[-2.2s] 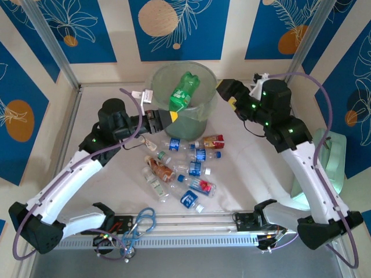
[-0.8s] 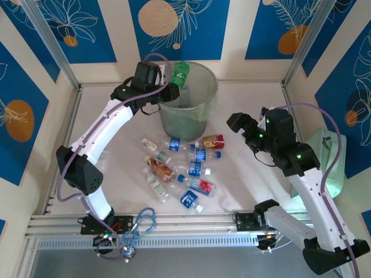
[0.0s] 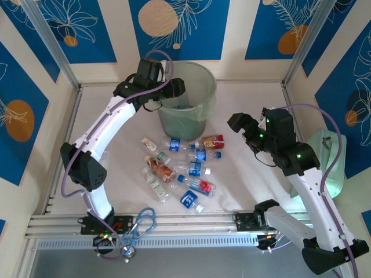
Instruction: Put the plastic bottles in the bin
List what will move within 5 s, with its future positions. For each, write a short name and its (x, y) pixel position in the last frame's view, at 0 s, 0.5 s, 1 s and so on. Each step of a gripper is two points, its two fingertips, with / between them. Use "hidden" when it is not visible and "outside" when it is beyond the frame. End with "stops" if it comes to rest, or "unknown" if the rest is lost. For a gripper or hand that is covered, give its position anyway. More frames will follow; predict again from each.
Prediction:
clear bottle with green band and white cap: (155, 151) (155, 151) (155, 151) (155, 151) (156, 151) (155, 151) (154, 144) (153, 129) (154, 118) stops
robot's left gripper: (168, 90)/(182, 87) (127, 86)/(146, 80) (127, 141)/(140, 130) (137, 144)/(149, 133) (140, 147)/(152, 136) (142, 147)/(151, 139) (139, 136)/(147, 129) (139, 118)/(143, 110) (144, 102)/(144, 96) stops
robot's right gripper: (231, 121)/(245, 135) (231, 121)/(244, 135) (221, 131)/(235, 143) (209, 137)/(225, 147) (203, 139)/(219, 148) (202, 139)/(218, 148) (196, 136)/(213, 143) (170, 131)/(185, 134) (161, 121)/(178, 121) (158, 124)/(169, 124) (158, 124)/(165, 124)

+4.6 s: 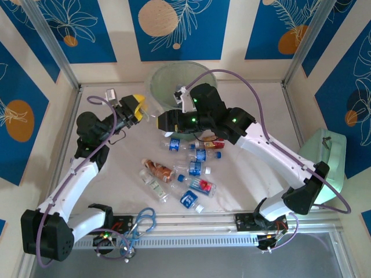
clear bottle with green band and white cap: (154, 117) (154, 117) (167, 90) (177, 85) (181, 92) (184, 99) stops
robot's left gripper: (145, 104)/(143, 97) (145, 104)/(143, 98) (130, 100)/(135, 87) (124, 126)/(137, 115) (126, 134)/(138, 123) (127, 142)/(138, 131) (127, 155)/(138, 145) (126, 163)/(136, 153) (129, 155)/(139, 146) (131, 153)/(140, 144) (133, 150)/(142, 141)
robot's right gripper: (158, 124)/(167, 124) (159, 123)/(165, 124) (166, 102)/(172, 104) (179, 88)/(186, 89) (176, 95)/(188, 95) (178, 85)/(192, 85) (199, 116)/(214, 118) (222, 140)/(235, 150) (216, 143)/(227, 153) (218, 133)/(227, 145) (216, 133)/(223, 146)

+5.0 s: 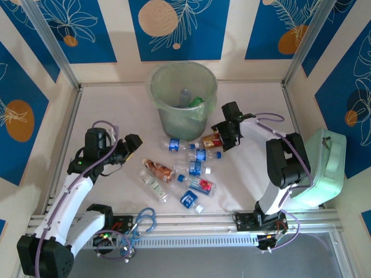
bottle with red and gold label: (210, 142) (211, 141) (217, 138) (214, 130) (193, 118) (180, 114) (177, 112) (177, 112) (176, 105) (177, 81) (180, 83)
robot's left gripper: (133, 150)/(142, 141) (134, 150)/(142, 140) (133, 142)/(142, 133) (150, 132)/(156, 126) (169, 121)/(173, 120) (175, 122)/(178, 121) (176, 121)/(178, 120) (176, 120)/(178, 120) (173, 119)/(177, 119) (169, 82)/(179, 82) (175, 82)/(184, 81)
robot's right gripper: (216, 134)/(223, 146) (217, 135)/(222, 143) (223, 131)/(229, 138) (225, 121)/(231, 127) (196, 108)/(202, 111) (186, 105)/(192, 108) (185, 103)/(190, 106) (184, 102)/(189, 105) (189, 102)/(200, 109) (223, 119)/(235, 129) (231, 123)/(242, 135)

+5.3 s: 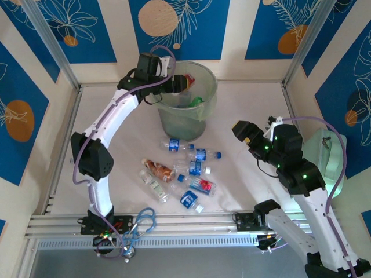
bottle with red and gold label: (182, 84) (190, 108) stops
water bottle with blue label and blue cap: (203, 155) (203, 155) (203, 155) (203, 155) (203, 155) (203, 155) (203, 149) (194, 137) (187, 129) (182, 127) (180, 126)
robot's left gripper: (172, 84)/(185, 83) (170, 77)/(184, 76) (151, 90)/(164, 89) (147, 132)/(158, 129) (147, 133)/(158, 131) (147, 134)/(158, 132) (147, 135)/(159, 133) (157, 134)/(167, 132) (167, 134)/(172, 132) (172, 137)/(177, 138) (173, 139)/(177, 142)
robot's right gripper: (235, 126)/(246, 138) (232, 127)/(243, 139) (224, 144)/(234, 157) (219, 148)/(225, 160) (217, 149)/(221, 160) (216, 150)/(219, 158) (217, 144)/(219, 149) (211, 127)/(214, 131) (200, 111)/(204, 114) (194, 107)/(197, 110) (192, 109)/(196, 112)

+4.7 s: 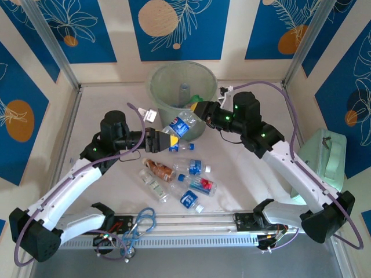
water bottle with blue label and blue cap: (180, 126) (180, 126) (180, 127) (178, 122) (178, 104) (179, 83) (179, 74) (184, 90) (188, 101) (191, 102) (193, 102)
robot's left gripper: (172, 137)/(177, 140) (173, 139)/(177, 142) (173, 139)/(178, 141) (173, 136)/(177, 138) (167, 86)/(176, 87) (173, 82)/(183, 81) (173, 85)/(183, 85) (167, 83)/(183, 84) (143, 82)/(160, 81) (129, 140)/(143, 134) (131, 165)/(142, 158)
robot's right gripper: (193, 108)/(196, 111) (192, 109)/(196, 112) (191, 109)/(195, 113) (200, 106)/(211, 116) (227, 111)/(237, 122) (230, 118)/(241, 129) (231, 122)/(241, 133) (231, 124)/(242, 134) (219, 128)/(232, 136) (196, 144)/(212, 146) (193, 145)/(210, 146)

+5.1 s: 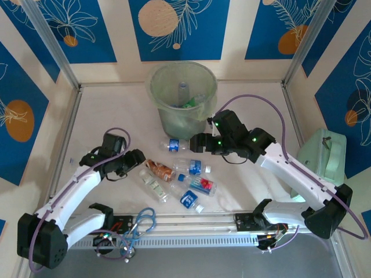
clear bottle with white label: (154, 186) (154, 186) (154, 186) (154, 186) (155, 177) (157, 157) (162, 125) (162, 118) (161, 117) (161, 117) (173, 90)
robot's left gripper: (132, 167)/(143, 159) (136, 174)/(147, 166) (138, 177)/(149, 169) (141, 179)/(149, 172) (142, 176)/(148, 171) (143, 140)/(147, 135) (148, 102)/(148, 100) (148, 97)/(145, 95) (147, 96)/(144, 94) (146, 95)/(143, 94) (134, 99)/(139, 92)
robot's right gripper: (193, 145)/(209, 146) (191, 146)/(207, 146) (190, 146)/(206, 146) (189, 146)/(206, 146) (188, 142)/(204, 143) (175, 138)/(192, 137) (174, 127)/(188, 129) (170, 123)/(179, 127) (160, 125)/(167, 129) (162, 124)/(166, 127) (172, 103)/(179, 105)

